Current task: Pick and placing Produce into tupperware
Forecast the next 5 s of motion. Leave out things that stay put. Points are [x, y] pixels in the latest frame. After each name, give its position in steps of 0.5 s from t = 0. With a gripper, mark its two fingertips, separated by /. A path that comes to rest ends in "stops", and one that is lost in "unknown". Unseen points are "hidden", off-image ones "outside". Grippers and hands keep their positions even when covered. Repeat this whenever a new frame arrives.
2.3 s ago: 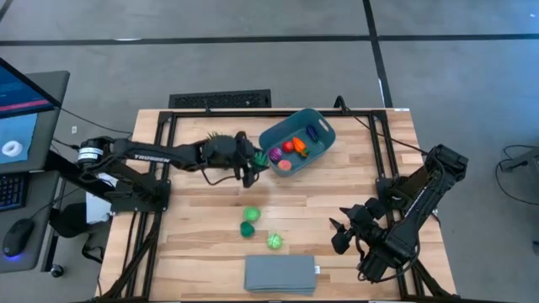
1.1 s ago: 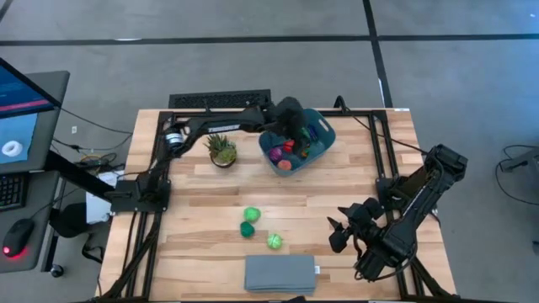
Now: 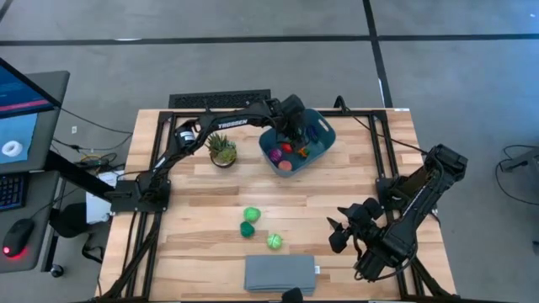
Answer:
striped toy watermelon: [296, 143] [292, 148] [288, 153] [293, 158] [298, 159] stops
robot's left gripper: [299, 134]/[304, 143] [298, 134]/[303, 146] [300, 132]/[305, 145] [284, 145]/[285, 159] [272, 161]/[270, 177] [259, 164]/[257, 183] [241, 172]/[244, 189] [238, 184]/[244, 197] [253, 191]/[259, 201] [249, 196]/[256, 207] [244, 192]/[253, 205]

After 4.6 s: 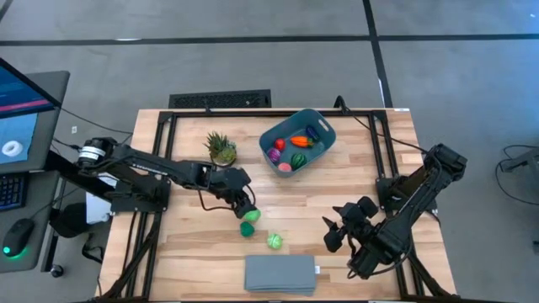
robot's left gripper: [249, 196]/[256, 207] [244, 192]/[253, 206] [247, 200]/[256, 214] [245, 196]/[254, 211] [244, 198]/[254, 212] [247, 198]/[256, 213] [245, 199]/[254, 213] [249, 205]/[257, 220] stops

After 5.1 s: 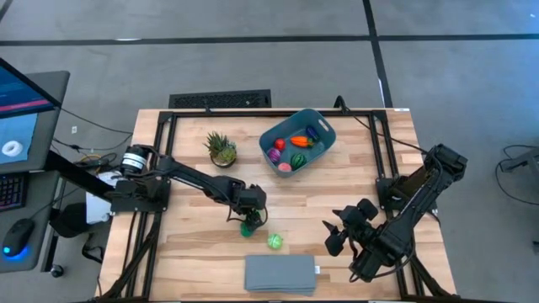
light green round toy fruit: [256, 215] [257, 216] [257, 216] [258, 216] [259, 215] [262, 212] [274, 199] [286, 170] [287, 144] [287, 132] [289, 137]
robot's left gripper: [250, 208]/[257, 220] [252, 209]/[258, 220] [253, 209]/[258, 219] [253, 209]/[258, 218] [254, 209]/[258, 219] [258, 206]/[262, 216] [272, 191]/[276, 203] [282, 164]/[286, 176] [285, 140]/[290, 151] [285, 122]/[290, 131] [287, 137]/[292, 144]

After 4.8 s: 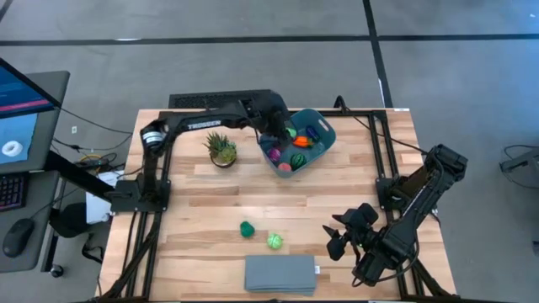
light green round toy fruit: [289, 134] [290, 141] [289, 145] [288, 149] [287, 154] stops
robot's left gripper: [286, 131]/[291, 138] [288, 139]/[294, 146] [287, 140]/[293, 148] [288, 140]/[295, 150] [286, 145]/[289, 159] [254, 158]/[253, 177] [193, 133]/[203, 151] [179, 153]/[188, 165] [174, 147]/[183, 160] stops
robot's right gripper: [323, 226]/[333, 215] [323, 227]/[333, 216] [323, 227]/[333, 216] [322, 227]/[332, 217] [322, 227]/[332, 217] [324, 230]/[334, 219] [303, 243]/[310, 230] [285, 246]/[292, 235] [276, 236]/[285, 230] [276, 238]/[285, 228] [280, 243]/[284, 227]

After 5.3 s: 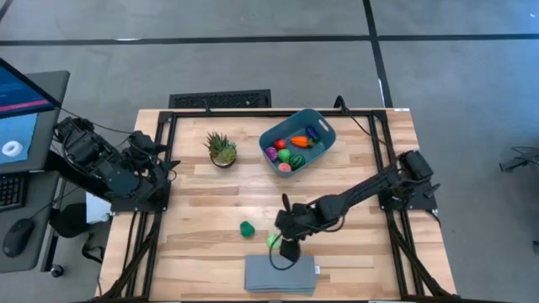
dark green toy pepper: [247, 229] [247, 229] [247, 229] [247, 229] [247, 229] [247, 229] [248, 229] [250, 226] [251, 224] [258, 218] [269, 199]
robot's left gripper: [173, 148]/[181, 161] [173, 149]/[181, 162] [174, 152]/[182, 167] [207, 188]/[207, 207] [227, 209]/[221, 226] [245, 217]/[237, 233] [252, 219]/[245, 234] [255, 218]/[248, 233] [256, 219]/[249, 233] [257, 217]/[253, 226] [274, 198]/[271, 209]
robot's right gripper: [279, 249]/[283, 234] [271, 249]/[278, 234] [274, 242]/[282, 227] [276, 223]/[287, 209] [300, 222]/[311, 213] [306, 228]/[315, 220] stops

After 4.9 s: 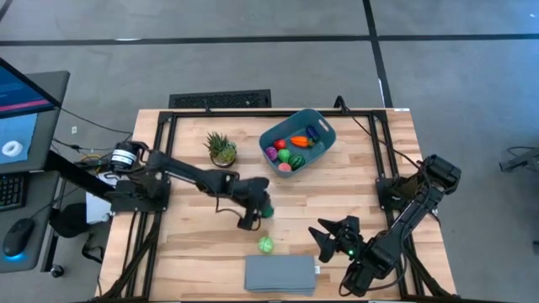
dark green toy pepper: [266, 210] [280, 155] [292, 146] [296, 147] [301, 147] stops
robot's left gripper: [270, 207]/[266, 217] [283, 152]/[283, 163] [294, 141]/[294, 151] [290, 140]/[291, 150] [290, 139]/[290, 152] [264, 151]/[260, 166] [241, 194]/[236, 209] [238, 198]/[234, 214] [232, 192]/[229, 208] [228, 189]/[227, 204] [227, 188]/[226, 203]
robot's right gripper: [309, 228]/[319, 219] [310, 228]/[319, 219] [310, 227]/[320, 218] [310, 229]/[320, 219] [310, 230]/[320, 221] [311, 235]/[322, 226] [301, 244]/[312, 232] [283, 257]/[292, 246] [269, 255]/[278, 246] [265, 251]/[273, 241] [256, 227]/[265, 219]

